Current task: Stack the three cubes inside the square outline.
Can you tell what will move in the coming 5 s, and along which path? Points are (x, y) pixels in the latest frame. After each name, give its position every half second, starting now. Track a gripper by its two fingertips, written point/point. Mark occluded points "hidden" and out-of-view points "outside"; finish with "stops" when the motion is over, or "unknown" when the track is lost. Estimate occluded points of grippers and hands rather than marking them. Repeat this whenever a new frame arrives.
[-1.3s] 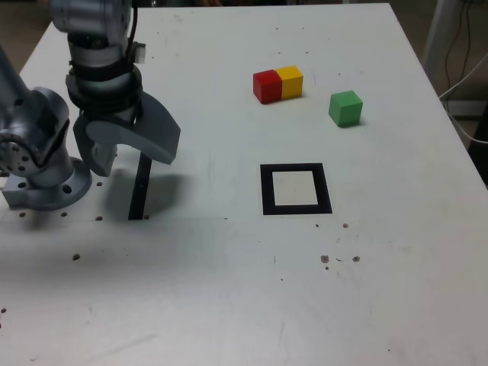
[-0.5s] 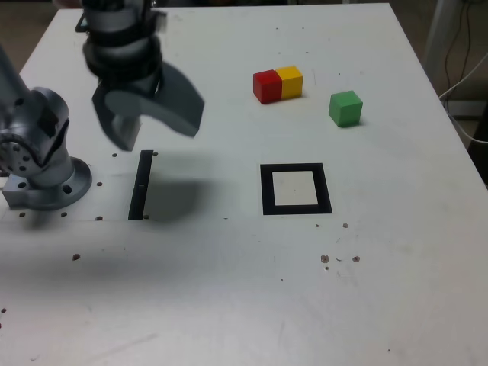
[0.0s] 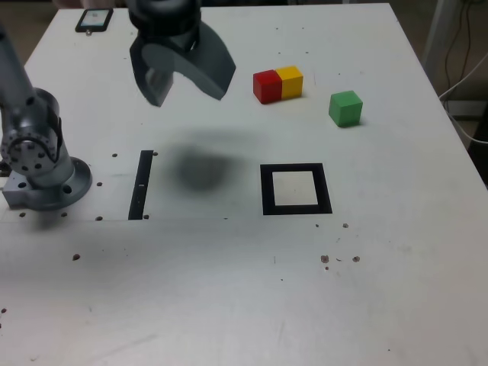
gripper: (229, 112)/(166, 96) (269, 89)/(214, 66) (280, 70)/(229, 45) (250, 86)/(218, 48) (244, 102)/(226, 61) (256, 108)/(239, 66) (273, 108)/(254, 68) (267, 107)/(249, 68) (262, 108)/(244, 69) (265, 111)/(247, 73) (268, 112)/(251, 77)

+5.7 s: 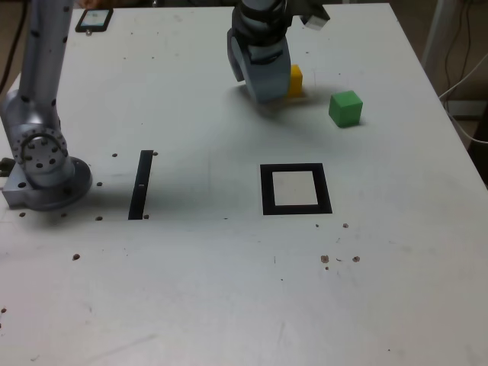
red cube: hidden hidden hidden hidden hidden (217, 115) (228, 122) (248, 133) (252, 141) (268, 152) (274, 164)
gripper: (271, 109)/(255, 84) (265, 105)/(253, 84) (259, 103)/(251, 87) (257, 102)/(249, 86) (252, 95)/(238, 81) (218, 131)/(201, 115) (247, 149)/(223, 139) (260, 152)/(234, 145) (260, 159)/(238, 153) (265, 167)/(251, 163) (269, 180)/(255, 175)

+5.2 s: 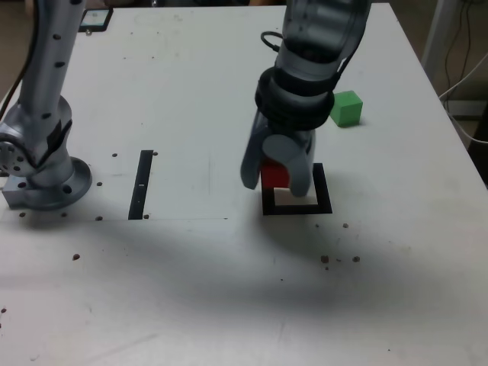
red cube: (276, 169) (287, 176) (293, 182) stops
gripper: (276, 185)/(262, 181) (292, 195)/(275, 190) (317, 206)/(278, 195) (332, 207)/(270, 187) (327, 148)/(259, 130) (316, 88)/(253, 72) (311, 75)/(256, 57) (310, 91)/(260, 73) (312, 88)/(268, 74) (297, 89)/(268, 79) (289, 92)/(275, 87)

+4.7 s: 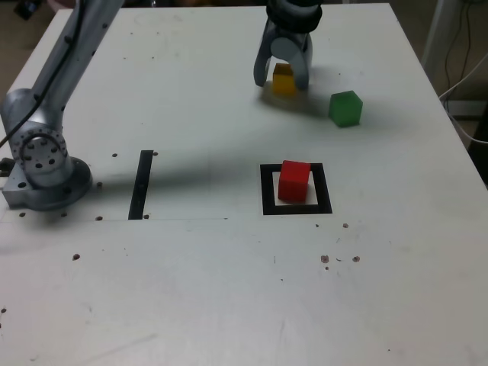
yellow cube: (284, 79) (281, 80) (289, 59) (288, 82) (289, 129) (289, 157) (288, 159) (294, 159) stops
gripper: (293, 90)/(271, 83) (288, 91)/(275, 87) (292, 66)/(280, 63) (282, 102)/(267, 98) (282, 156)/(266, 152) (291, 169)/(275, 165) (308, 177)/(274, 168) (324, 181)/(275, 167) (335, 183)/(268, 163) (345, 136)/(274, 118) (361, 89)/(299, 75)

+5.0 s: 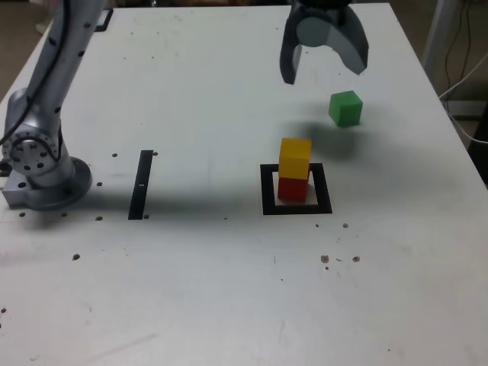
green cube: (345, 109) (345, 109) (345, 109) (348, 109) (344, 111) (327, 99) (311, 88) (288, 119) (290, 127) (294, 132) (296, 138)
gripper: (361, 89)/(299, 75) (373, 115)/(316, 99) (379, 129)/(327, 114) (356, 124)/(334, 119) (345, 125)/(334, 122) (333, 108)/(324, 105) (317, 95)/(306, 92) (286, 141)/(272, 136) (291, 146)/(276, 142) (316, 164)/(281, 152) (349, 169)/(278, 145)

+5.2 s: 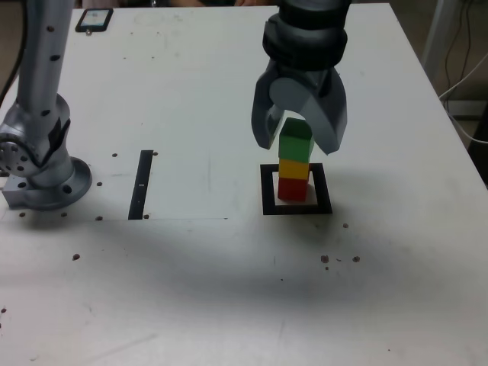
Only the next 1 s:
gripper: (348, 161)/(276, 138) (298, 122)/(222, 102) (232, 158)/(163, 138)

